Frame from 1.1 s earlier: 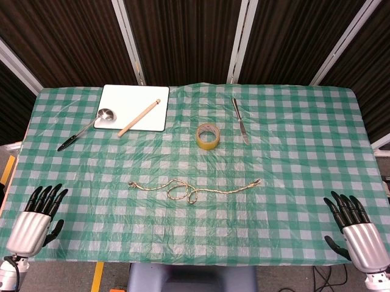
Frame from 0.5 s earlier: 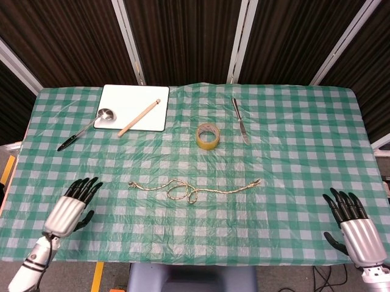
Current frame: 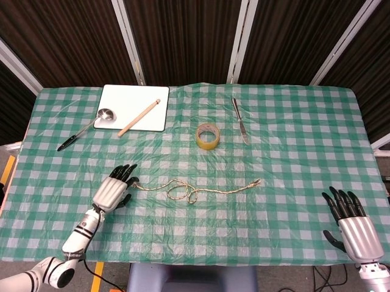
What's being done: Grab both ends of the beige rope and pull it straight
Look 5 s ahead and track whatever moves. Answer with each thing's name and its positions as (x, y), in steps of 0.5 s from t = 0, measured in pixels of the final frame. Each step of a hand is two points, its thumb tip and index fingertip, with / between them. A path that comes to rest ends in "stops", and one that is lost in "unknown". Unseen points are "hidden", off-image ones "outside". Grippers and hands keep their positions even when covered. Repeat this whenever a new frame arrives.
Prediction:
beige rope: (192, 189) (192, 189) (192, 189) (192, 189) (191, 190) (191, 190) (190, 190) (191, 190) (192, 187) (195, 181) (201, 181)
left robot hand: (130, 195)/(138, 181) (137, 187)/(141, 182) (137, 187)/(139, 184) (135, 188)/(137, 185) (134, 191)/(136, 187) (131, 191)/(132, 187) (129, 190)/(131, 186) (128, 189)/(130, 186) (116, 185)/(118, 181) (97, 179)/(98, 175) (91, 179)/(91, 175)
right robot hand: (324, 231)/(322, 193) (328, 230)/(327, 192) (327, 230)/(326, 192) (319, 224)/(316, 188) (287, 202)/(277, 176) (253, 189)/(246, 176) (252, 187)/(247, 179) (255, 186)/(251, 180) (269, 183)/(267, 178) (293, 179)/(292, 173) (313, 179)/(313, 174)

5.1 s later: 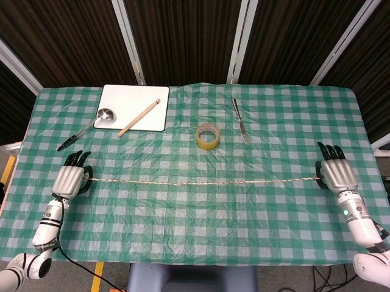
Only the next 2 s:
left robot hand: (90, 179)/(91, 176) (93, 182)/(93, 179) (94, 185)/(95, 181) (94, 189)/(96, 182) (93, 193)/(97, 181)
right robot hand: (317, 179)/(317, 175) (315, 184)/(315, 179) (314, 188)/(313, 183) (315, 193)/(314, 181) (317, 196)/(315, 172)

